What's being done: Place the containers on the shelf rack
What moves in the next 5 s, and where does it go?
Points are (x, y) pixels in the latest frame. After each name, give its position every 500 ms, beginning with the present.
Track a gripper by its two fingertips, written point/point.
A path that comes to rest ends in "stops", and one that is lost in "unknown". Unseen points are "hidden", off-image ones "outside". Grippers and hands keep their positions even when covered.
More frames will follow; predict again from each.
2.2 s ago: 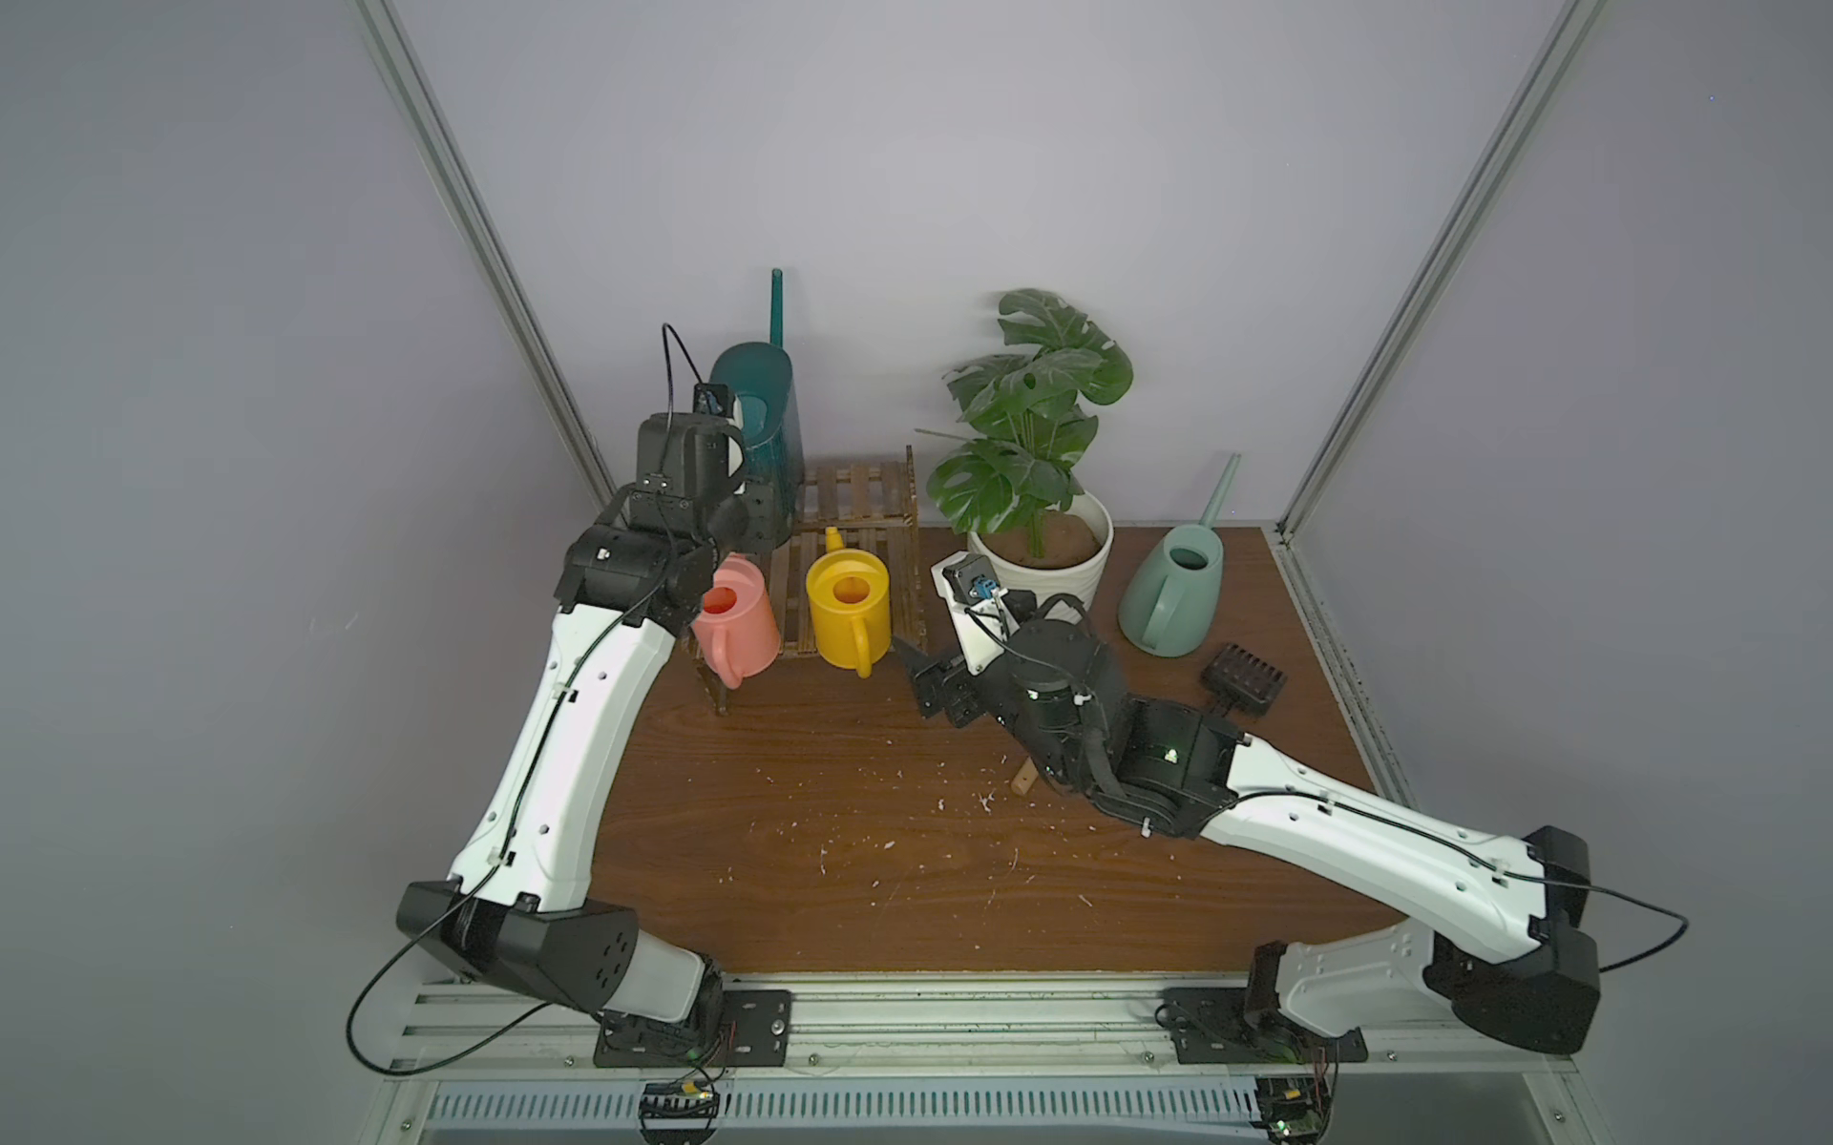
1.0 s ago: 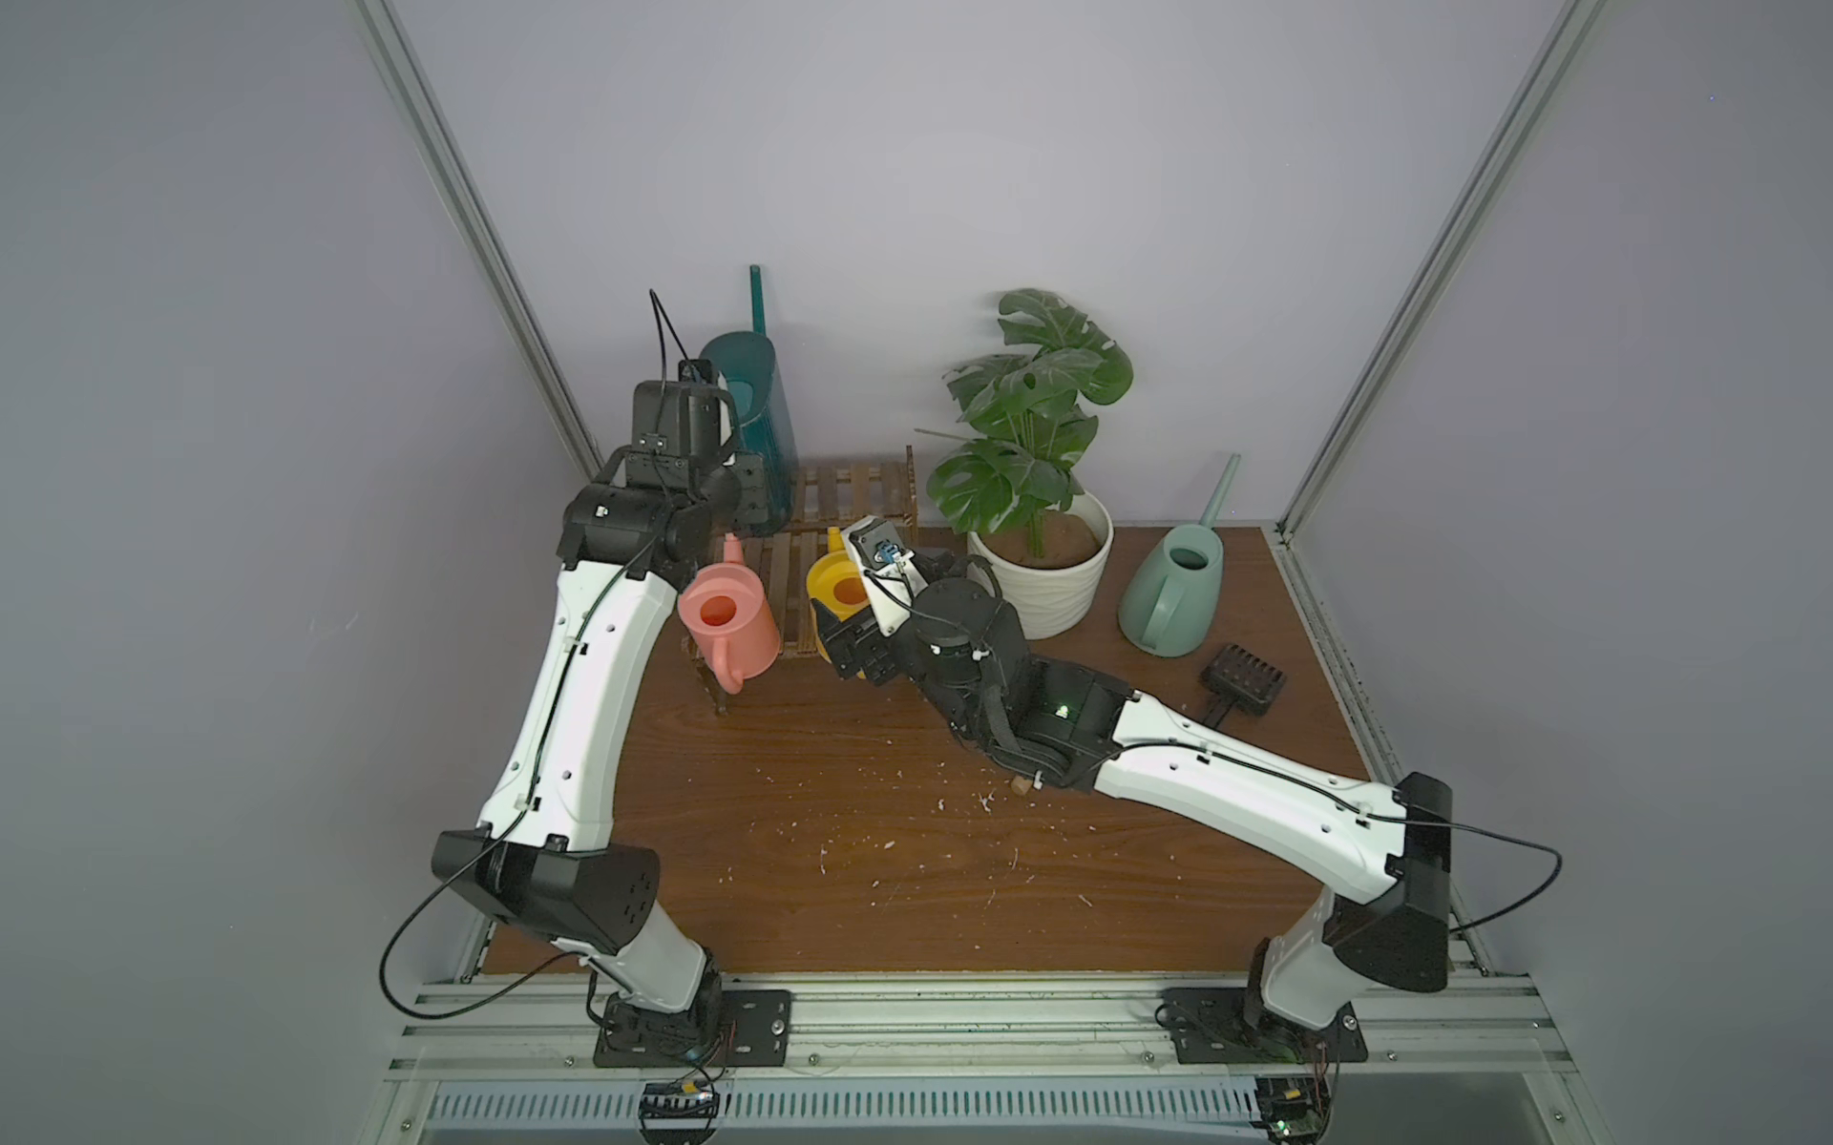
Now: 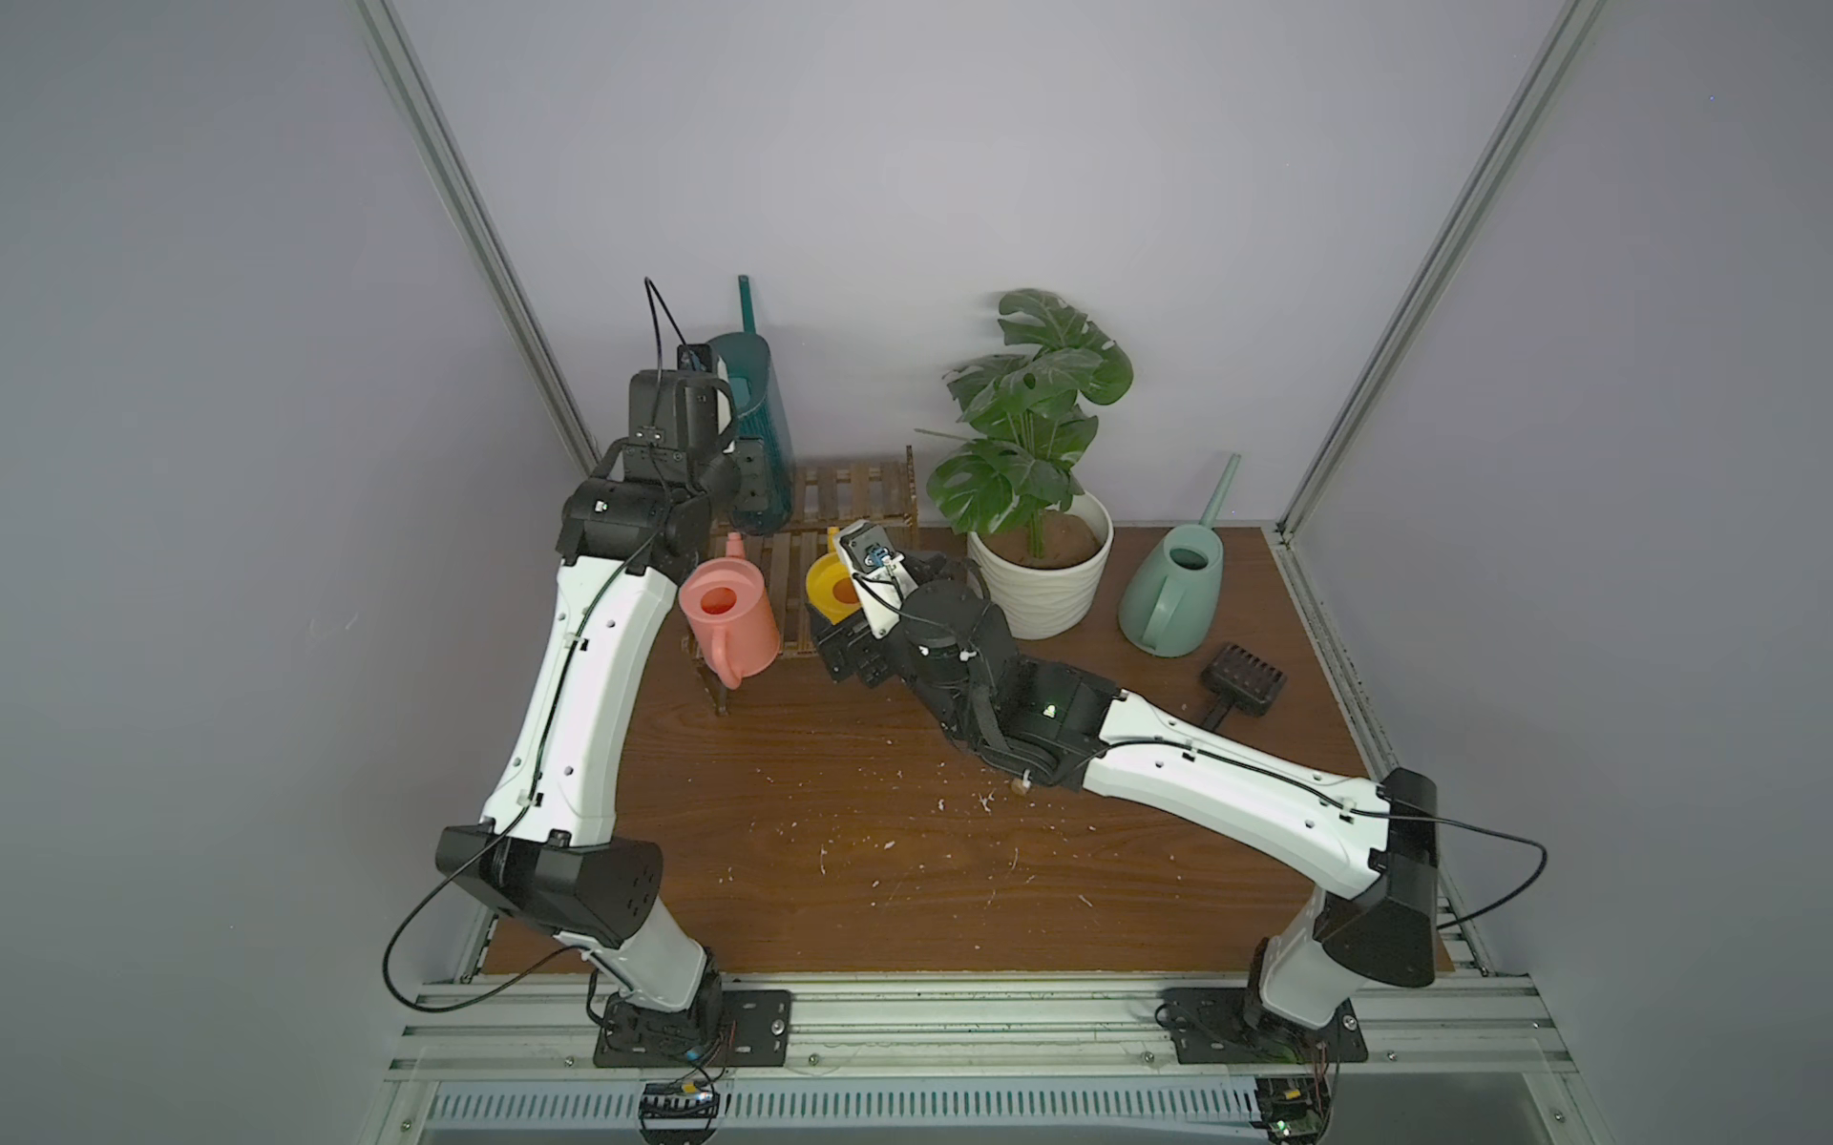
robot's left gripper: (714, 459)/(756, 458) (696, 461)/(757, 461) (659, 469)/(745, 475) (773, 546)/(847, 599) (905, 673)/(949, 746) (872, 658)/(924, 728) (836, 642)/(896, 707) (808, 632)/(875, 693) (802, 630)/(871, 689) (792, 630)/(863, 685) (782, 626)/(855, 678)
robot's right gripper: (808, 606)/(886, 559) (810, 612)/(888, 565) (848, 613)/(928, 571) (1052, 559)/(1131, 560) (1164, 593)/(1231, 615) (1155, 584)/(1209, 602) (1136, 584)/(1190, 602) (1147, 585)/(1196, 603) (1179, 602)/(1217, 616) (1170, 596)/(1207, 607) (1181, 602)/(1195, 606)

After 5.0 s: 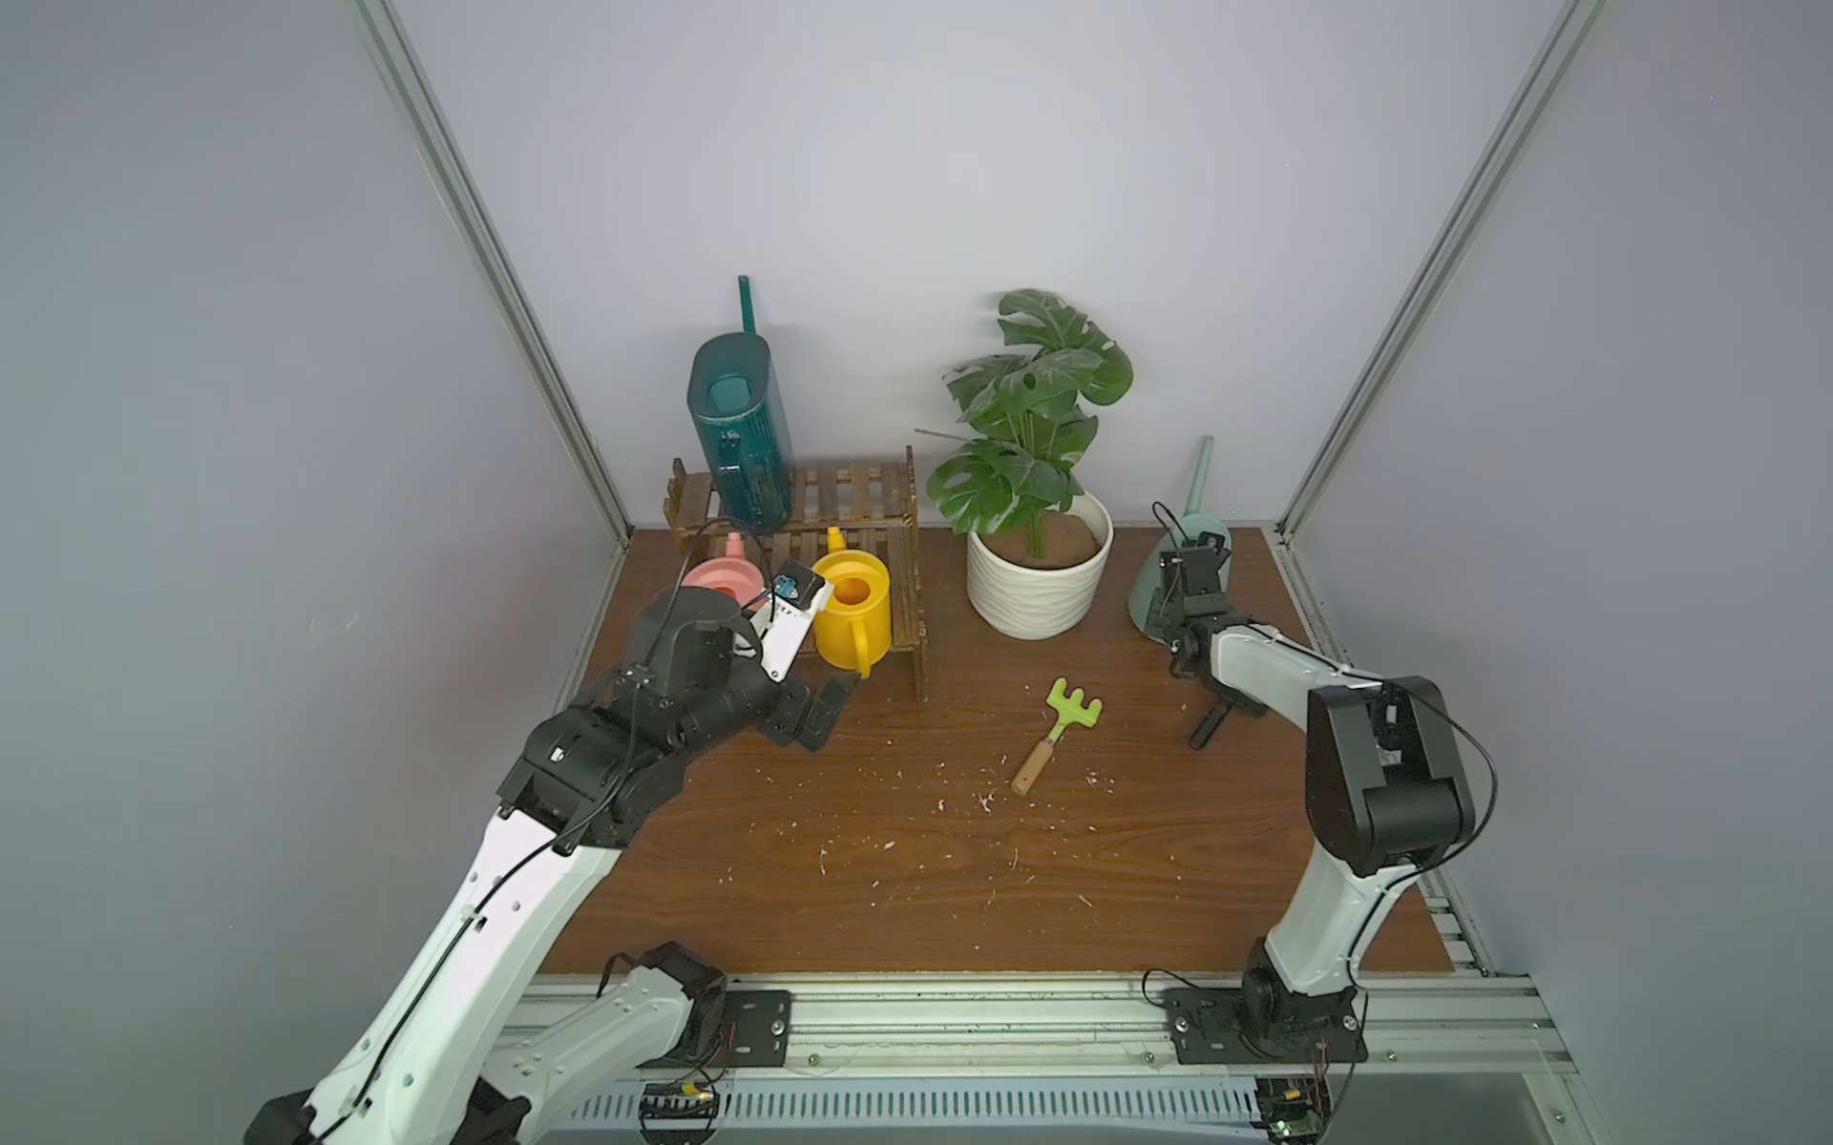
mint green watering can: (1180, 578) (1185, 582) (1196, 547) (1110, 546) (974, 505) (883, 442) (852, 429) stops
robot's left gripper: (781, 626)/(854, 677) (702, 602)/(785, 624) (646, 584)/(736, 587) (628, 581)/(718, 577) (640, 584)/(728, 583) (649, 589)/(736, 592) (654, 590)/(741, 595) stops
robot's right gripper: (1181, 603)/(1195, 607) (1196, 605)/(1212, 609) (1210, 592)/(1228, 596) (1158, 594)/(1174, 594) (1009, 559)/(1025, 555) (904, 475)/(922, 475) (871, 470)/(890, 470) (870, 480)/(889, 481) (875, 475)/(893, 476) (871, 471)/(893, 473) (866, 460)/(894, 464)

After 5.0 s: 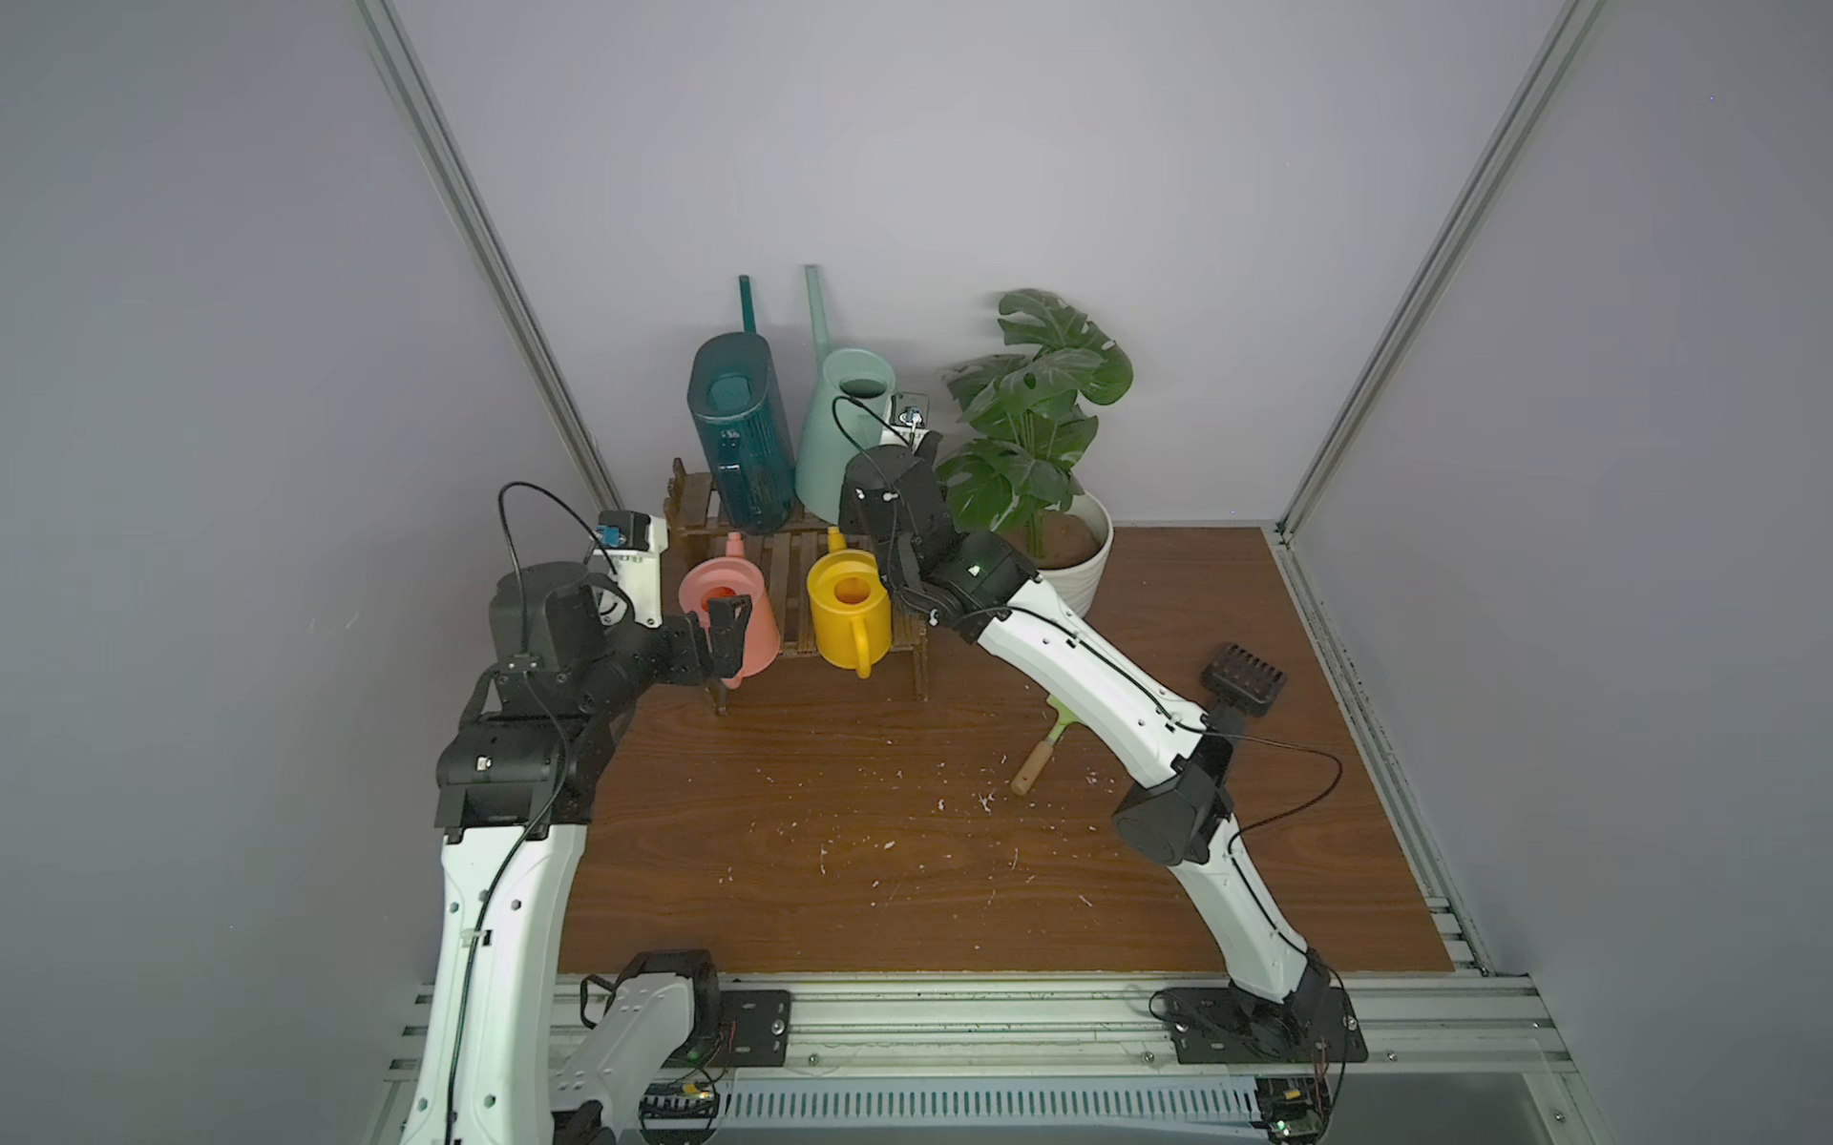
robot's left gripper: (663, 597)/(748, 603) (663, 597)/(748, 604) (663, 597)/(748, 604) (663, 598)/(748, 604) (665, 598)/(750, 605) (666, 598)/(750, 605) (665, 602)/(750, 609) (671, 623)/(754, 633) (685, 689)/(763, 699) stops
robot's right gripper: (867, 460)/(894, 464) (857, 461)/(890, 465) (836, 465)/(871, 468) (822, 463)/(857, 465) (812, 463)/(847, 465) (813, 465)/(856, 466) (810, 464)/(863, 464) (899, 523)/(963, 521) (1111, 633)/(1194, 645) (1188, 679)/(1269, 702) (1209, 681)/(1287, 704)

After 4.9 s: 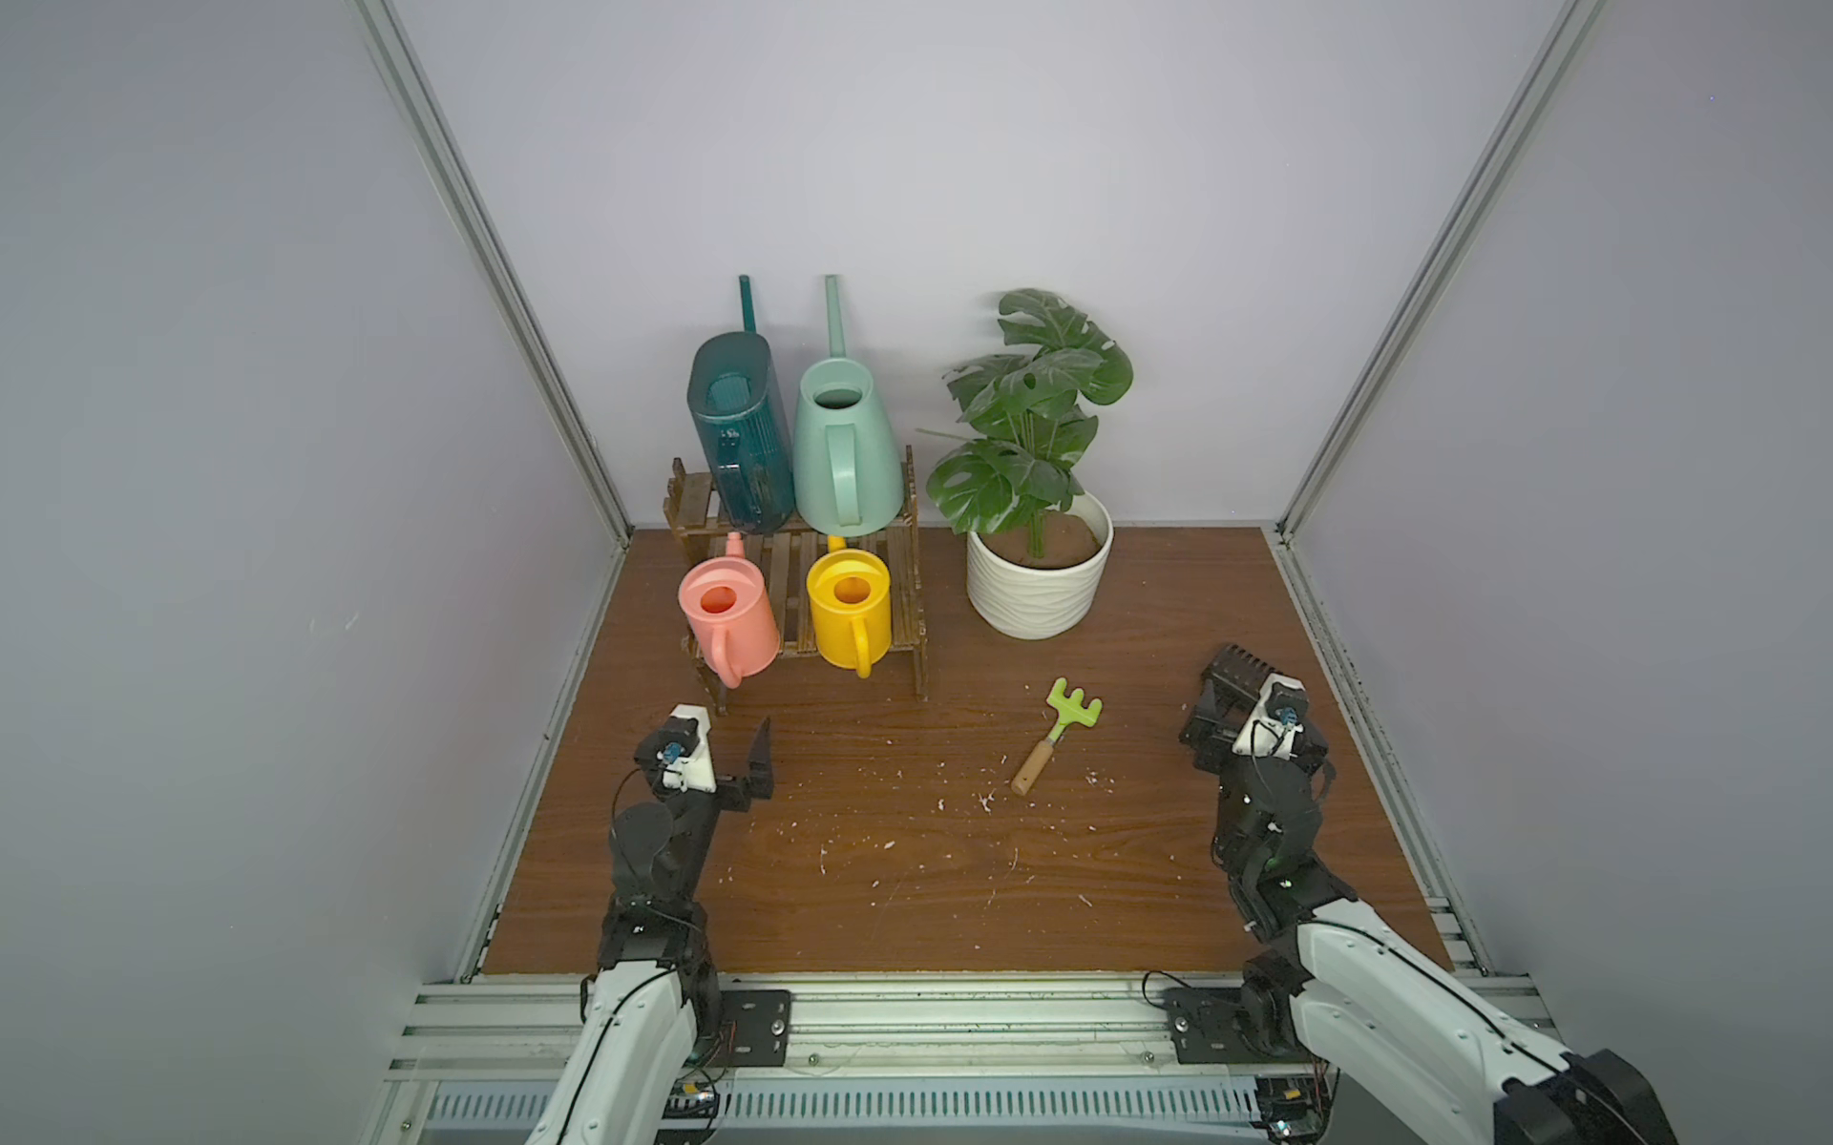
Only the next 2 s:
robot's left gripper: (689, 710)/(766, 721) (698, 710)/(770, 718) (698, 697)/(769, 701) (703, 692)/(772, 694) (704, 679)/(772, 681)
robot's right gripper: (1208, 680)/(1287, 704) (1204, 679)/(1282, 696) (1188, 672)/(1265, 683) (1177, 664)/(1251, 671) (1176, 658)/(1250, 664)

